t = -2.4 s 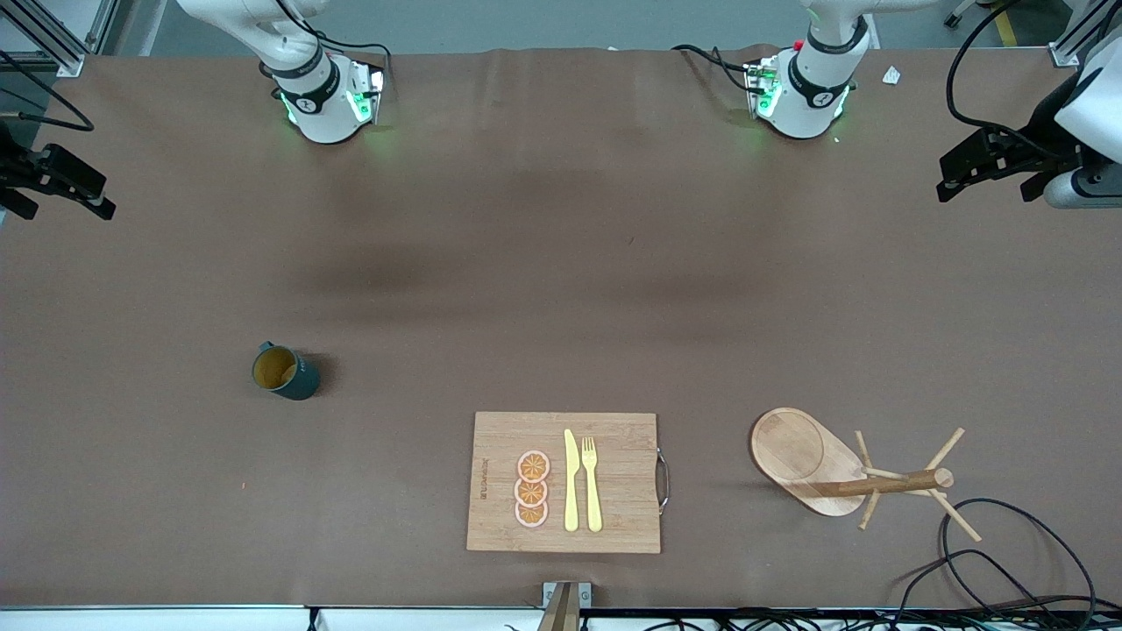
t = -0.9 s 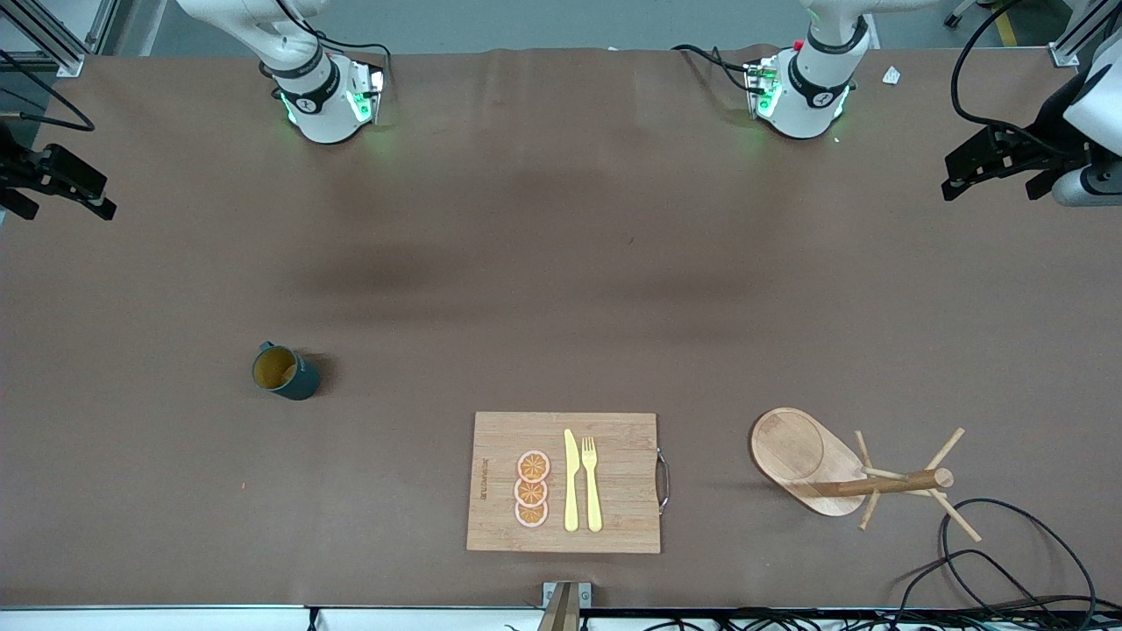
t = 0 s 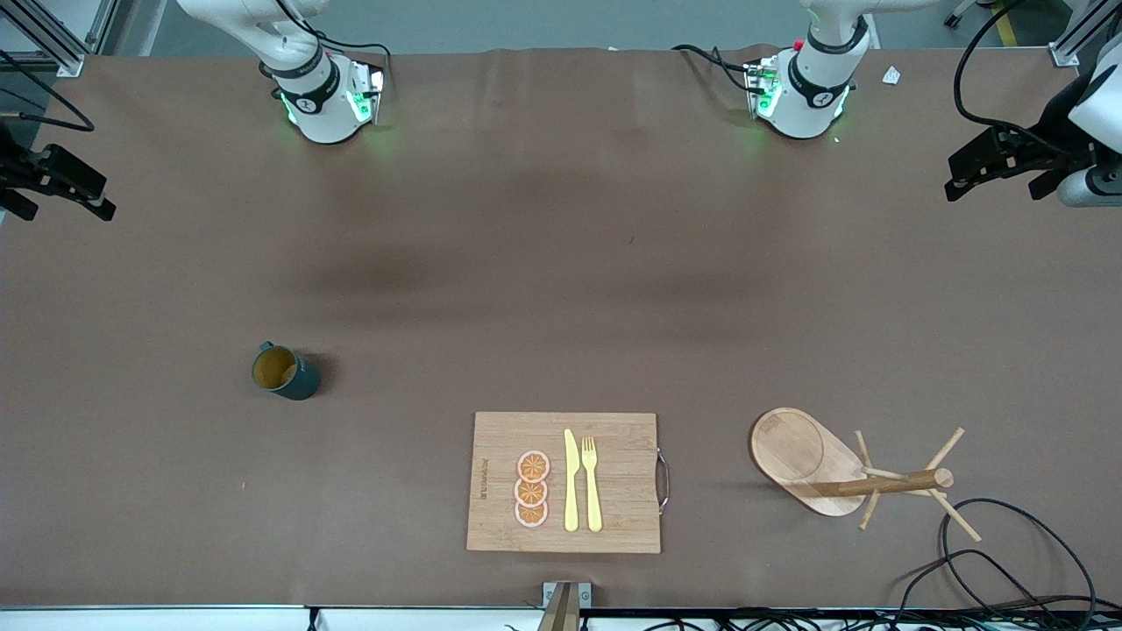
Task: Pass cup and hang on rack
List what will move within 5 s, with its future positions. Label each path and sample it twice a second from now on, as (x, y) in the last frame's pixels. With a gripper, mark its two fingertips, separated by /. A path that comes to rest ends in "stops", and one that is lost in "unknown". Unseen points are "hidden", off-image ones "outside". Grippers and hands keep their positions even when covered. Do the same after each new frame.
dark teal cup: (286, 372) (286, 372) (286, 372) (286, 372) (286, 372) (286, 372) (286, 372) (286, 372) (300, 375) (318, 380) (337, 385)
robot's left gripper: (951, 195)/(1028, 193) (955, 193)/(1032, 192) (962, 193)/(1040, 192) (962, 193)/(1040, 192) (972, 194)/(1051, 192) stops
robot's right gripper: (37, 213)/(109, 214) (36, 214)/(109, 214) (36, 214)/(109, 215) (36, 214)/(109, 215) (36, 215)/(109, 216) (103, 262)/(168, 262) (202, 342)/(259, 338) (257, 374)/(306, 372) (278, 373)/(310, 372) (293, 374)/(295, 374) (330, 380)/(333, 380)

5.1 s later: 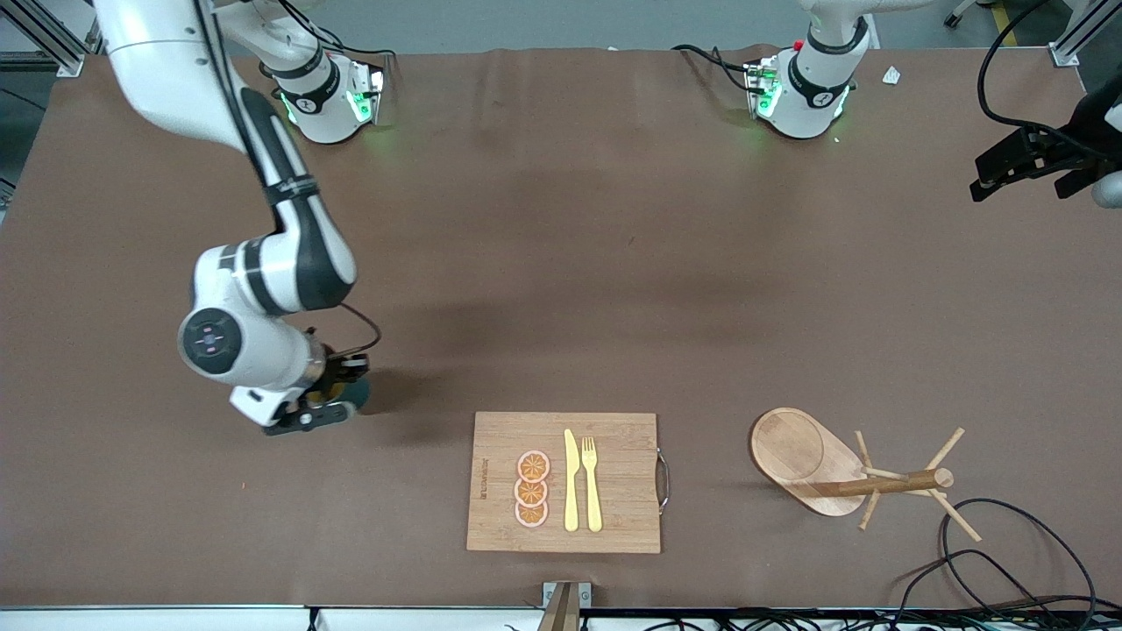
dark teal cup: (340, 386) (467, 352) (578, 323) (627, 314) (636, 312) stops
robot's left gripper: (976, 195)/(1054, 192) (978, 195)/(1056, 192) (980, 195)/(1058, 192) (987, 196)/(1064, 191) (986, 196)/(1064, 192) (985, 197)/(1063, 192) (935, 216)/(1010, 209) (805, 256)/(867, 235) (663, 285)/(716, 254) (579, 301)/(621, 266) (562, 304)/(592, 267)
robot's right gripper: (349, 377)/(352, 376) (486, 334)/(488, 333) (598, 307)/(600, 306) (642, 300)/(645, 299) (643, 301)/(656, 299) (633, 305)/(680, 296) (546, 366)/(600, 366) (381, 428)/(439, 431) (251, 410)/(311, 421) (143, 333)/(209, 343) (33, 267)/(108, 272)

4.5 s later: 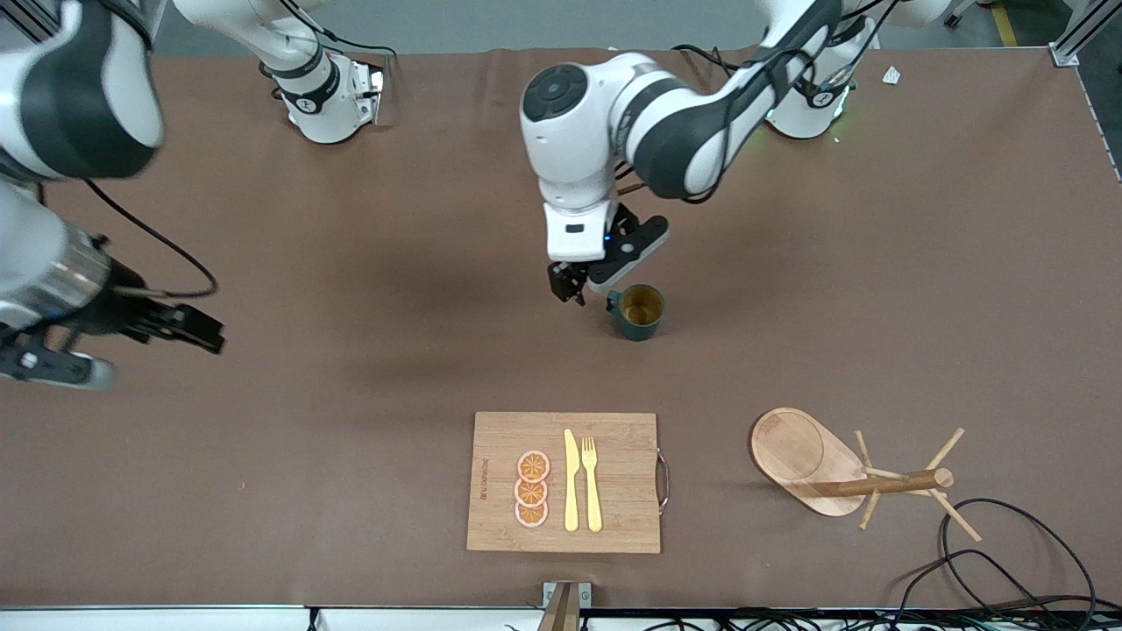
dark teal cup: (636, 312) (636, 312) (636, 312) (636, 312) (636, 312) (636, 312) (637, 312) (638, 312) (634, 329) (652, 345) (713, 367)
robot's left gripper: (581, 300)/(623, 265) (562, 304)/(593, 267) (576, 308)/(597, 269) (594, 308)/(614, 270) (599, 305)/(617, 270) (606, 310)/(621, 278) (610, 306)/(620, 286) (615, 304)/(620, 293) (609, 316)/(614, 307) (622, 334)/(626, 323) (691, 352)/(694, 339)
robot's right gripper: (148, 335)/(213, 345) (35, 270)/(109, 275) (26, 234)/(105, 239) (15, 227)/(96, 230) stops

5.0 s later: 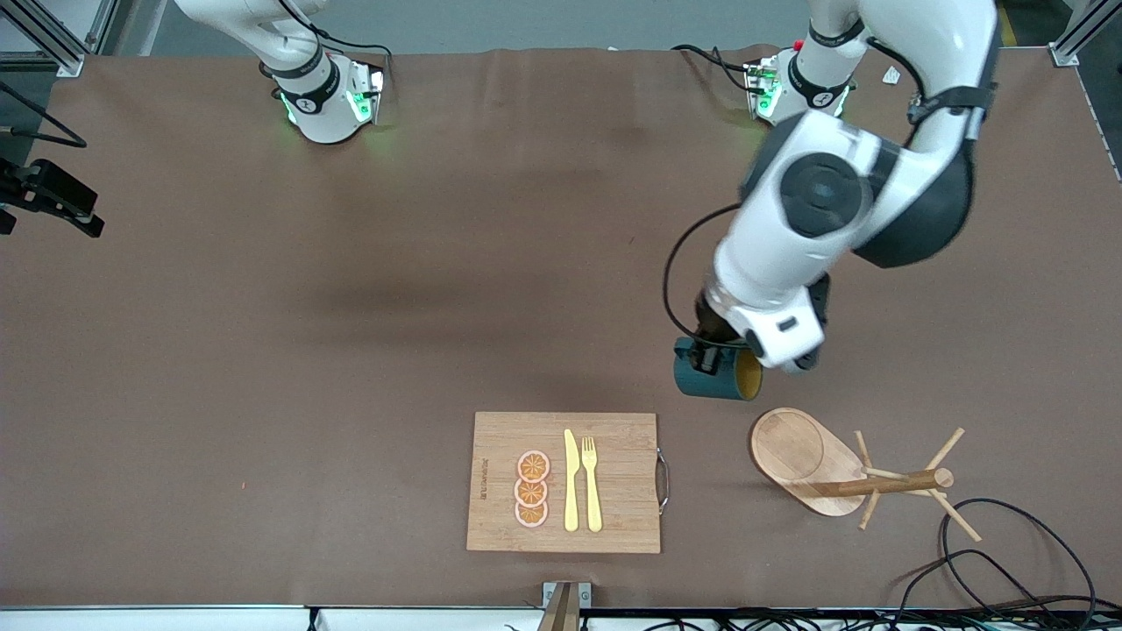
dark teal cup: (717, 368) (760, 398) (805, 425) (826, 444) (829, 454) (838, 461) (848, 466) (857, 470) (864, 473) stops
robot's left gripper: (694, 354)/(697, 341) (750, 381)/(753, 368) (813, 408)/(813, 395) (846, 432)/(843, 418) (837, 440)/(833, 425) (852, 450)/(848, 436) (872, 459)/(867, 445) (877, 461)/(872, 447) (880, 462)/(874, 448) (887, 463)/(881, 449) (897, 479)/(880, 437)

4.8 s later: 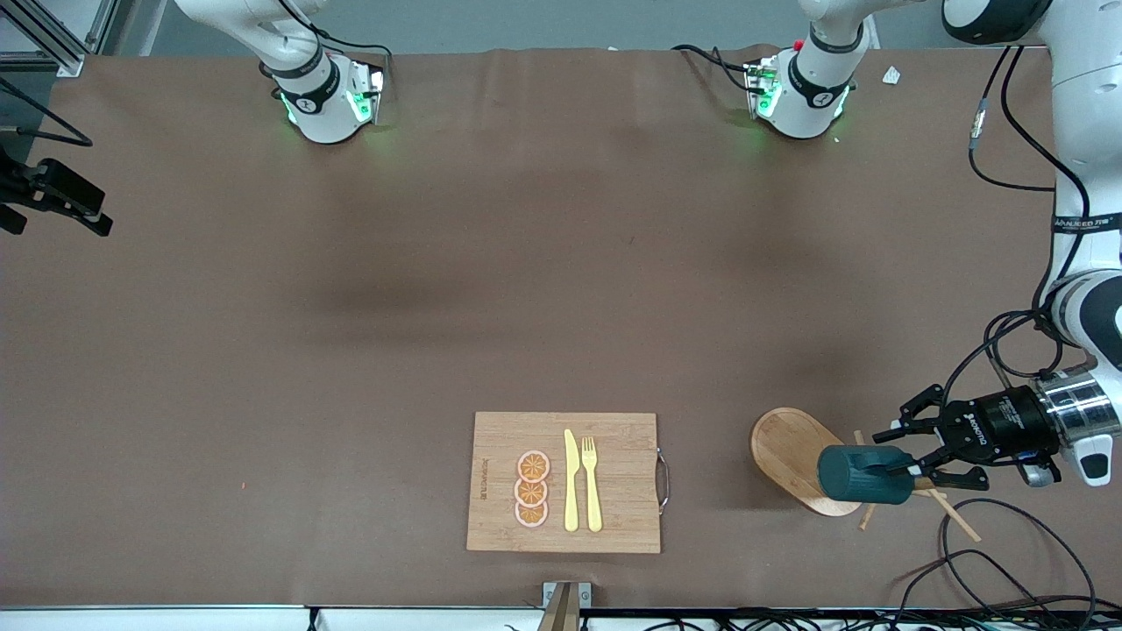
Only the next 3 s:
robot's left gripper: (888, 470)/(878, 444) (916, 490)/(888, 429) (883, 457)/(876, 401) (847, 399)/(873, 358) (882, 335)/(937, 308) (896, 266)/(967, 249) (937, 210)/(1013, 201)

